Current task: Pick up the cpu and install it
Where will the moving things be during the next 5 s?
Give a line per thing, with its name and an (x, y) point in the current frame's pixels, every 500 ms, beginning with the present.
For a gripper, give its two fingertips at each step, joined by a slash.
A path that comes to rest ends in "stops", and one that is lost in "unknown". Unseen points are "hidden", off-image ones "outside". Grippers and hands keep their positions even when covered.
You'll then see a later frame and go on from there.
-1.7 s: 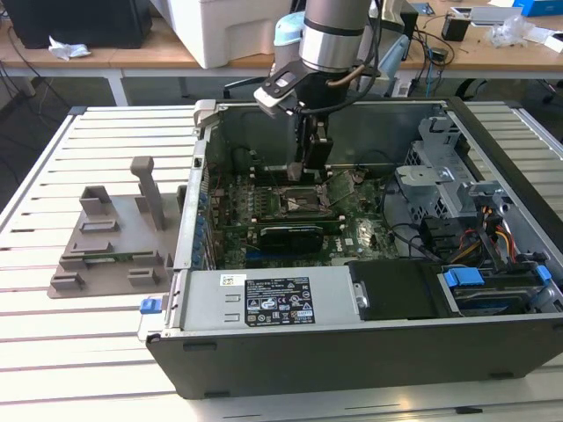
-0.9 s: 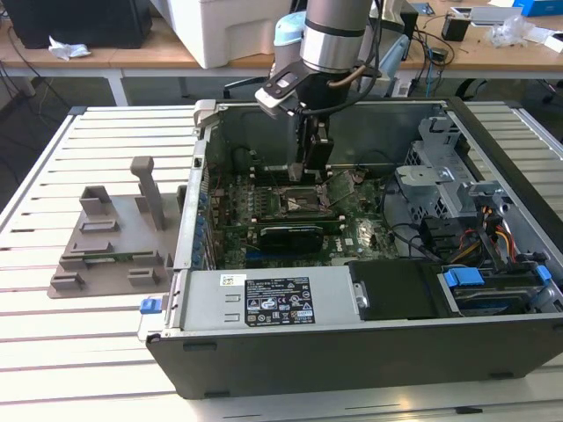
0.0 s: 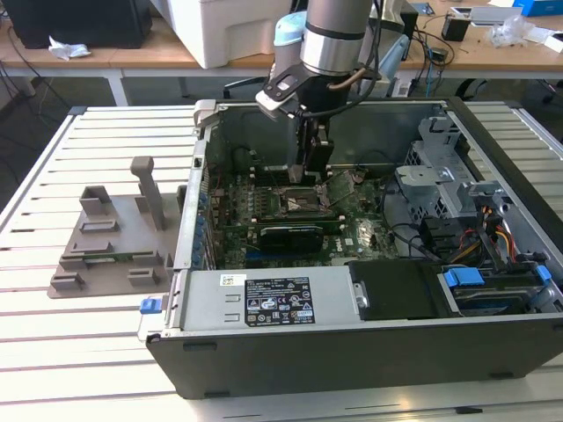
square silver CPU: (304, 174) (304, 176) (304, 178) (304, 180) (304, 182) (304, 183) (304, 185) (304, 186) (304, 188) (302, 194) (302, 195)
gripper: (306, 185)/(302, 169) (306, 187)/(302, 170) (306, 189)/(302, 172) (306, 191)/(302, 175) (306, 193)/(302, 177) (306, 194)/(302, 178) (306, 196)/(302, 179) (306, 197)/(302, 181) (306, 198)/(302, 182) (303, 205)/(300, 189) (303, 207)/(300, 191)

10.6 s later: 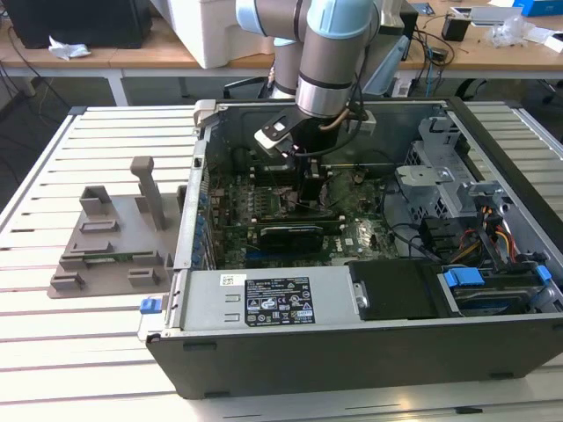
gripper: (301, 210)/(297, 191) (299, 210)/(295, 191) (299, 209)/(296, 191) (298, 209)/(294, 191) (297, 210)/(294, 191) (297, 209)/(294, 191) (297, 208)/(294, 190) (298, 208)/(295, 189) (298, 201)/(295, 184) stops

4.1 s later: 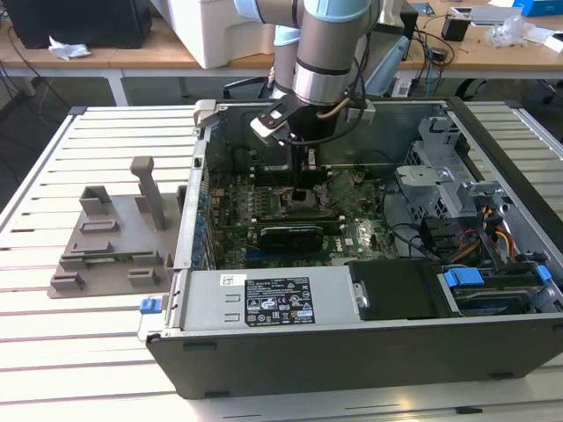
gripper: (298, 201)/(295, 186) (297, 199)/(296, 195) (296, 198)/(296, 198) (297, 199)/(297, 199) (300, 201)/(300, 200) (304, 193)/(303, 192) (305, 180)/(305, 180) (306, 170)/(306, 170) (307, 161)/(306, 161) (308, 151)/(307, 150) (309, 137)/(309, 137)

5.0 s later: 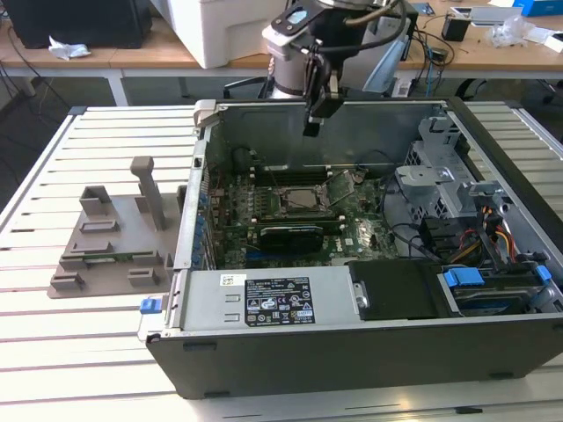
gripper: (309, 137)/(309, 137) (310, 128)/(310, 127) (310, 127)/(310, 127) (318, 128)/(318, 128) (319, 128)/(319, 128) (319, 128)/(319, 128) (319, 128)/(319, 128) (319, 129)/(319, 129) (322, 130)/(322, 130) (328, 133)/(328, 133) (332, 134)/(332, 134)

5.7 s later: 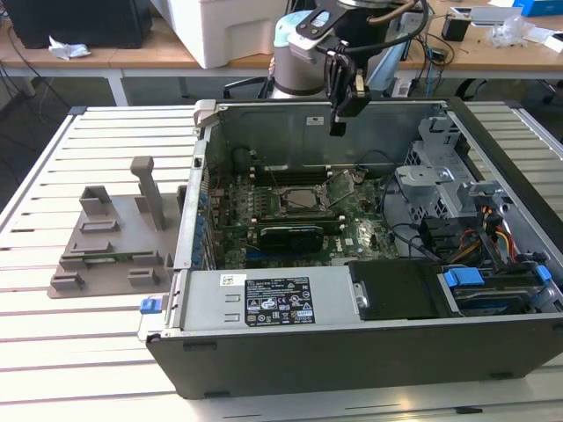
gripper: (335, 135)/(335, 135) (339, 135)/(339, 134) (341, 136)/(341, 135) (342, 138)/(342, 137) (344, 142)/(344, 142) (346, 148)/(346, 148) (348, 152)/(347, 152) (349, 155)/(349, 155) (353, 163)/(353, 163) (358, 168)/(358, 168) (360, 174)/(360, 174)

